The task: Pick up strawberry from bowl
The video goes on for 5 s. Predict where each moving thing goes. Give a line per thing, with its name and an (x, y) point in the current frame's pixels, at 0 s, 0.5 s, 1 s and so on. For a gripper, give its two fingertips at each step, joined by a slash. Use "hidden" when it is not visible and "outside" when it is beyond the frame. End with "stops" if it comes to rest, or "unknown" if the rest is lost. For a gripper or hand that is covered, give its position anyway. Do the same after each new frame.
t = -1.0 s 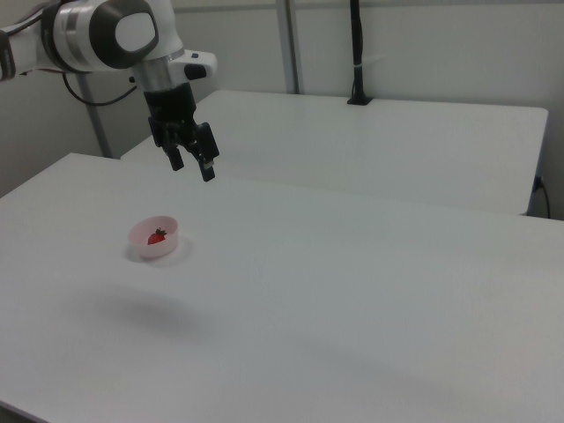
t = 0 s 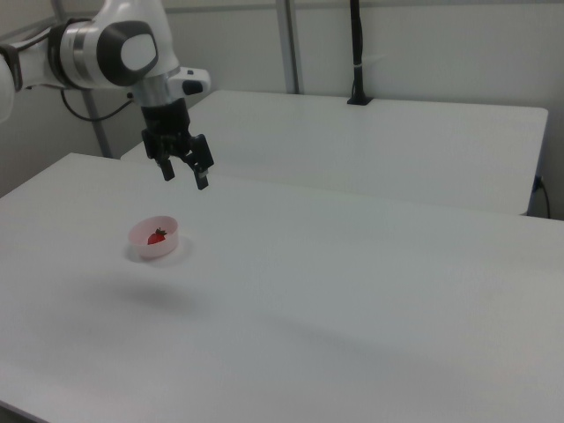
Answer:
red strawberry: (156, 240) (156, 240) (156, 240) (156, 240) (157, 238) (159, 232) (161, 226) (172, 227) (205, 244) (239, 262) (253, 269)
gripper: (204, 188)/(173, 180) (189, 194)/(158, 188) (173, 217)/(147, 212) (169, 226)/(147, 223) (171, 236)/(148, 233) (165, 243)/(146, 241) (160, 230)/(146, 229) (190, 225)/(175, 224) (250, 250)/(234, 249) (265, 266)/(248, 265) (264, 220)/(229, 219)

